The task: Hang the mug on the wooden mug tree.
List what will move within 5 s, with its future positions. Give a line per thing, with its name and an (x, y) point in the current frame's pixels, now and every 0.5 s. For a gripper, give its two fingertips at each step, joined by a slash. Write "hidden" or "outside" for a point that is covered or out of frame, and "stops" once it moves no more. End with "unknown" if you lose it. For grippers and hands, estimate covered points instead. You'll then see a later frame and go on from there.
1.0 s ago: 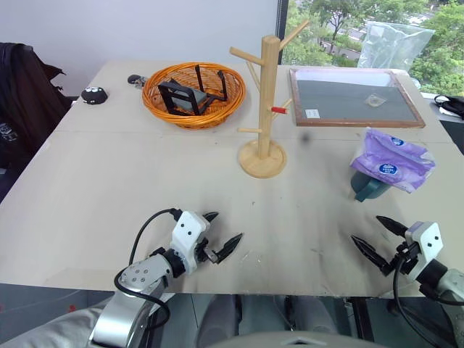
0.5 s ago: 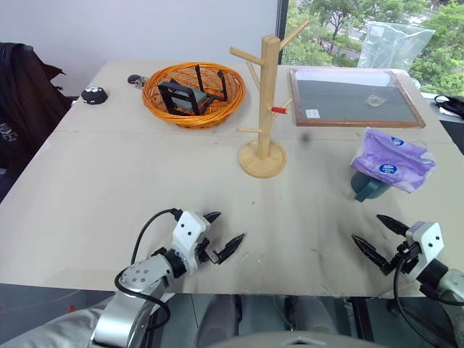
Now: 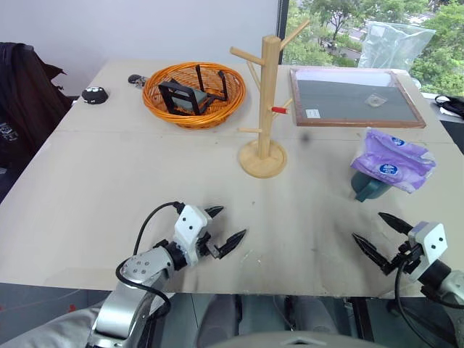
purple wipes pack: (393, 159) (393, 159) (392, 159) (434, 147) hidden hidden (447, 237) stops
left gripper: (224, 207)/(246, 229) (254, 178)/(271, 212) (262, 167)/(281, 204) (281, 166)/(297, 206) (293, 168)/(304, 212) (285, 176)/(292, 219) (276, 184)/(281, 227) (266, 178)/(276, 220) (265, 175)/(276, 218) stops
right gripper: (378, 212)/(352, 233) (378, 136)/(341, 166) (372, 146)/(349, 166) (420, 145)/(407, 153) outside outside (397, 187)/(361, 190) (377, 184)/(365, 187) (383, 187)/(375, 189) (389, 183)/(382, 186) (389, 180)/(382, 183)

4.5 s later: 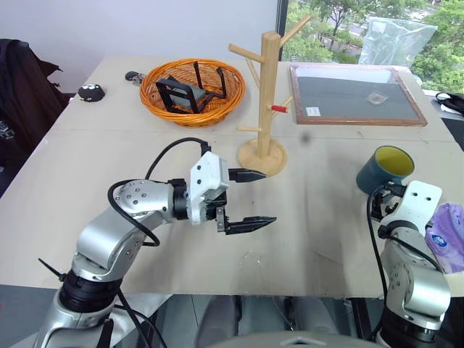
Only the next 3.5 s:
purple wipes pack: (447, 237) (447, 237) (447, 237) (455, 233) (451, 235) (447, 238) stops
teal mug with yellow interior: (385, 171) (381, 171) (378, 172) (360, 156) (324, 146) (288, 136) (276, 136) (275, 138)
left gripper: (268, 175)/(277, 218) (268, 174)/(278, 216) (268, 172)/(279, 215) (253, 164)/(268, 203) (226, 147)/(247, 180) (199, 130)/(227, 157) (197, 136)/(224, 160) (203, 138)/(228, 164)
right gripper: (389, 183)/(382, 186) (389, 180)/(382, 183) (389, 177)/(381, 180) (374, 156)/(369, 161) (337, 128)/(336, 134) (301, 100)/(302, 108) (289, 103)/(291, 110) (297, 86)/(284, 122)

